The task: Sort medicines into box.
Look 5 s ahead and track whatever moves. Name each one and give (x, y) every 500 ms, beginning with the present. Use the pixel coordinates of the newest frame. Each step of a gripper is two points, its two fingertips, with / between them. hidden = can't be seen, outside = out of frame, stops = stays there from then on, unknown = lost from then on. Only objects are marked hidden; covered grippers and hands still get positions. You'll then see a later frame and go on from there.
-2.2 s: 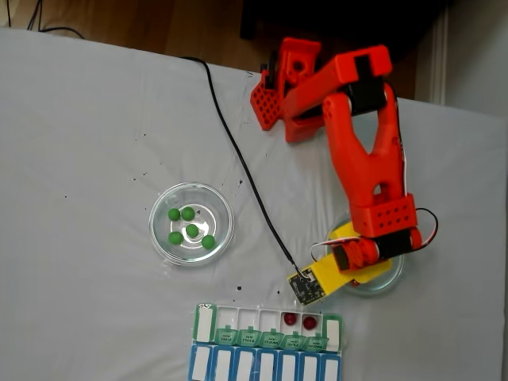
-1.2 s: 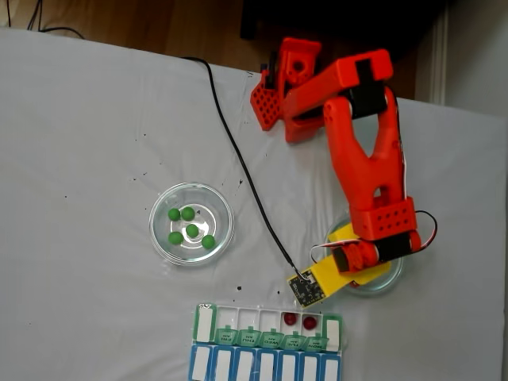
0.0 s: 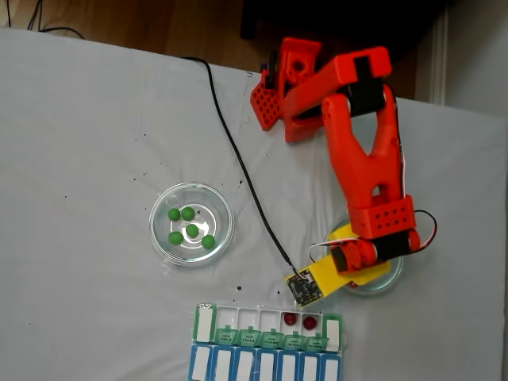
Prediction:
red robot gripper: (349, 269)/(345, 256) (351, 269)/(347, 255) (352, 269)/(349, 255) (352, 269)/(348, 255) (349, 269)/(345, 255) (349, 270)/(345, 256) (348, 271)/(344, 258) (348, 268)/(344, 255) (351, 265)/(347, 252) (356, 261)/(351, 246) (355, 258)/(350, 244)

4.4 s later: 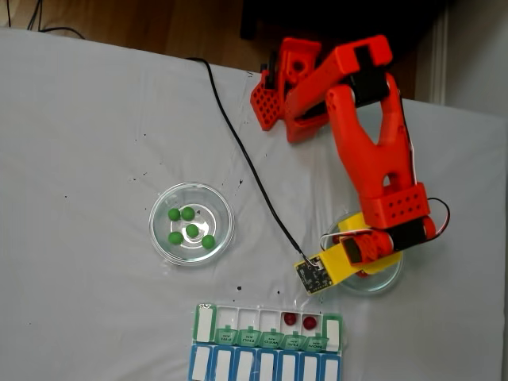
red robot gripper: (356, 261)/(351, 247) (356, 258)/(350, 245) (355, 256)/(350, 243) (355, 256)/(351, 243) (356, 256)/(351, 244) (356, 256)/(351, 244) (356, 256)/(351, 244) (355, 256)/(351, 245) (348, 261)/(344, 250) (319, 282)/(317, 271) (291, 303)/(290, 291)

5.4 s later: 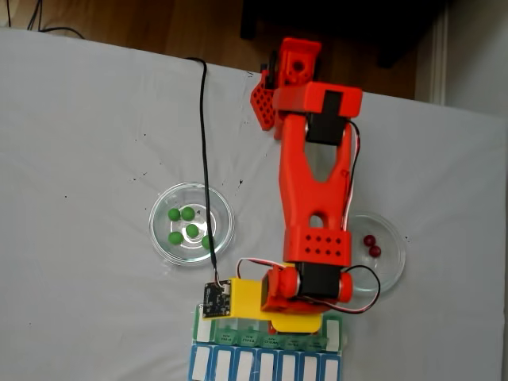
red robot gripper: (278, 317)/(278, 305) (270, 321)/(271, 309) (267, 323)/(268, 311) (267, 324)/(268, 311) (268, 322)/(269, 307) (298, 304)/(297, 290) (335, 283)/(332, 269) (373, 261)/(368, 248) (381, 254)/(375, 241) (381, 250)/(375, 237) (378, 250)/(372, 238)

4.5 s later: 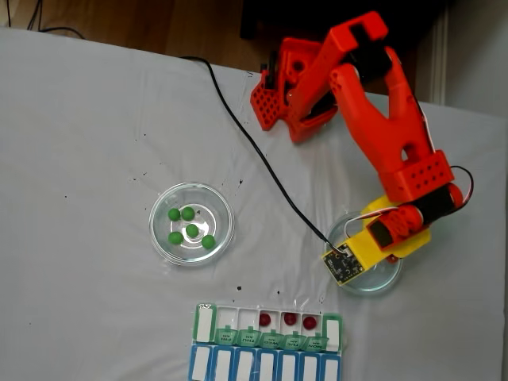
red robot gripper: (381, 250)/(375, 237) (378, 250)/(372, 238) (375, 250)/(370, 238) (375, 253)/(369, 238) (376, 262)/(370, 240) (377, 267)/(370, 240) (376, 267)/(369, 241) (374, 267)/(368, 243) (372, 268)/(367, 244) (371, 268)/(366, 245) (370, 264)/(366, 246)

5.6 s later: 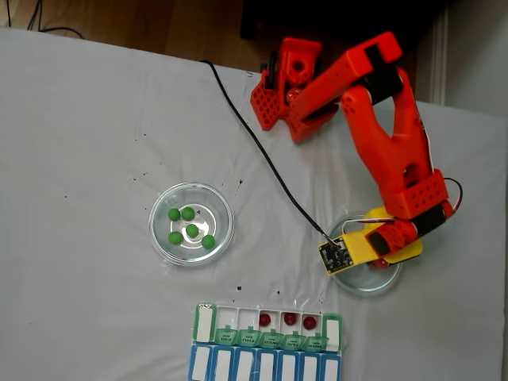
red robot gripper: (370, 259)/(366, 246) (370, 263)/(365, 245) (369, 267)/(364, 244) (369, 270)/(363, 243) (370, 272)/(363, 243) (368, 272)/(362, 243) (365, 270)/(360, 243) (363, 267)/(359, 244) (362, 261)/(358, 244) (362, 255)/(358, 243) (362, 254)/(358, 242)

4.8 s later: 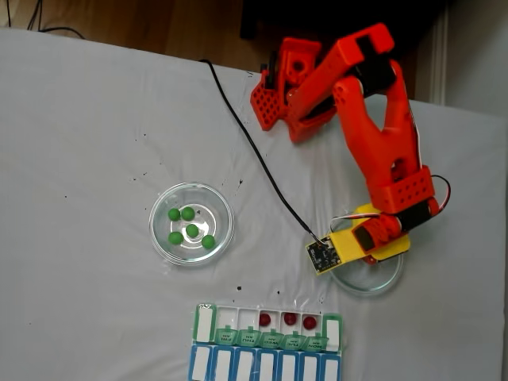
red robot gripper: (362, 254)/(358, 242) (363, 253)/(359, 241) (359, 262)/(355, 250) (335, 290)/(333, 278) (285, 294)/(286, 282) (239, 301)/(242, 289) (234, 312)/(237, 300) (238, 320)/(240, 308) (240, 322)/(243, 310) (240, 324)/(243, 311) (240, 326)/(243, 313)

